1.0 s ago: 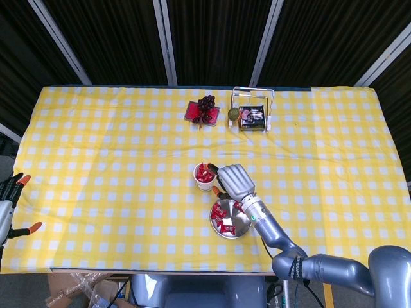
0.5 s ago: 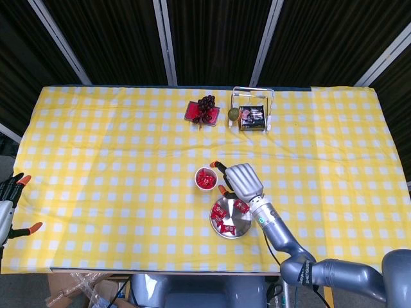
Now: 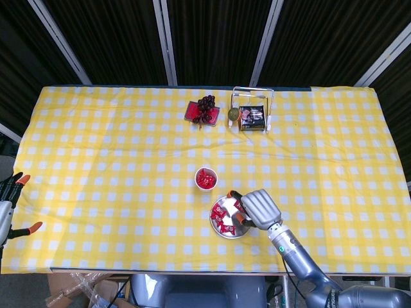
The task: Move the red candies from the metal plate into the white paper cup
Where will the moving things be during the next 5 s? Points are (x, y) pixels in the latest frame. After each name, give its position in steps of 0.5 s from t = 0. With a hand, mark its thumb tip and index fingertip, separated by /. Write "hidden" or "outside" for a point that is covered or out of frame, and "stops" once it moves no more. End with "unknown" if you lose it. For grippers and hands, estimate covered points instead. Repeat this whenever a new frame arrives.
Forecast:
red wrapped candy: (227, 229) (227, 229) (227, 229) (227, 229) (227, 228) (228, 227) (227, 227) (228, 227) (228, 217) (227, 192) (219, 179)
right robot hand: (237, 216)/(228, 196) (232, 219)/(225, 198) (227, 232)/(218, 210) (227, 232)/(220, 212) (227, 232)/(221, 214) (230, 229)/(225, 214) (232, 231)/(227, 217) (232, 229)/(229, 220) (233, 218)/(231, 212) (232, 194)/(230, 189) (223, 182)/(222, 176)

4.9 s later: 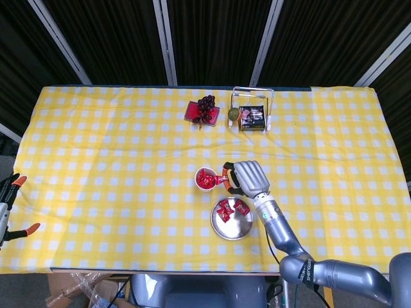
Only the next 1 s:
red wrapped candy: (221, 179) (211, 181) (209, 181)
right robot hand: (225, 182)/(224, 176) (216, 184)/(215, 178) (213, 185)/(208, 173)

